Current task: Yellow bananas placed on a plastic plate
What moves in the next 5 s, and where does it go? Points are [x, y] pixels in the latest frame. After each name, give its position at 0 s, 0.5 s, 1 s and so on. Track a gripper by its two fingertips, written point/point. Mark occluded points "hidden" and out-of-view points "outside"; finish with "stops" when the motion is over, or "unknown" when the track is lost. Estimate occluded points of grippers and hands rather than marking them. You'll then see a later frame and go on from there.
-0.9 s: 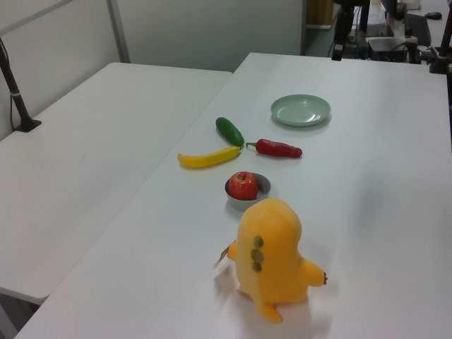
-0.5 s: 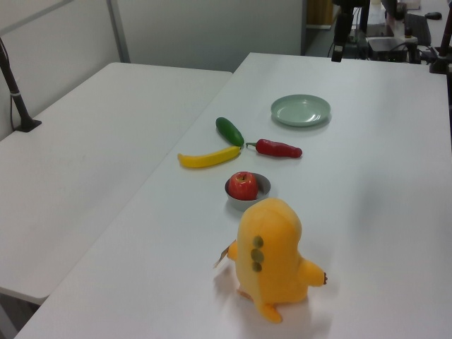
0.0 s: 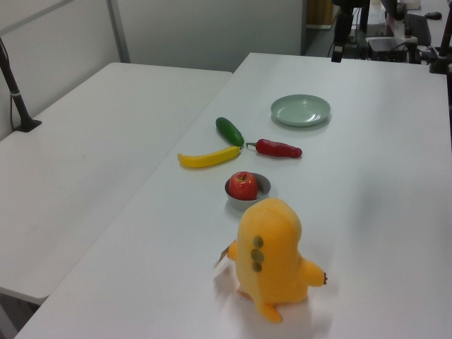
yellow banana: [210, 159] [210, 159] [210, 159] [210, 159] [210, 159] [210, 159] [210, 159] [213, 158] [214, 153] [210, 117] [232, 74]
gripper: [338, 54]/[336, 62] [310, 57]/[306, 66] [262, 68]/[256, 79] [236, 95]/[227, 110] [226, 122]/[218, 139] [225, 138]/[218, 156] [225, 147]/[218, 165] [222, 153]/[218, 166] [220, 156]/[217, 162] [212, 122]/[209, 128] [232, 72]/[229, 77]

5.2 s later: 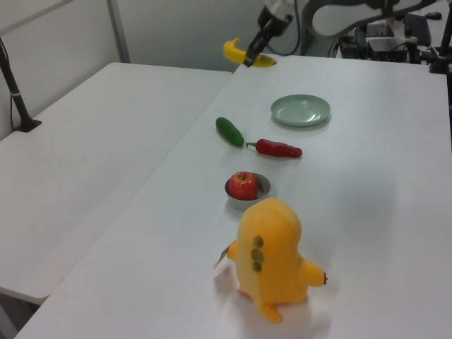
yellow banana: [247, 57] [283, 63] [299, 84] [292, 105] [293, 109] [293, 113] stops
gripper: [251, 60]/[247, 65] [286, 65]/[281, 69] [301, 88]/[297, 93] [296, 106]/[292, 110] [297, 105]/[290, 114] [297, 91]/[286, 104] [305, 57]/[290, 67] [337, 31]/[319, 40] [351, 35]/[333, 45] [353, 66]/[340, 80] [333, 64]/[327, 78]

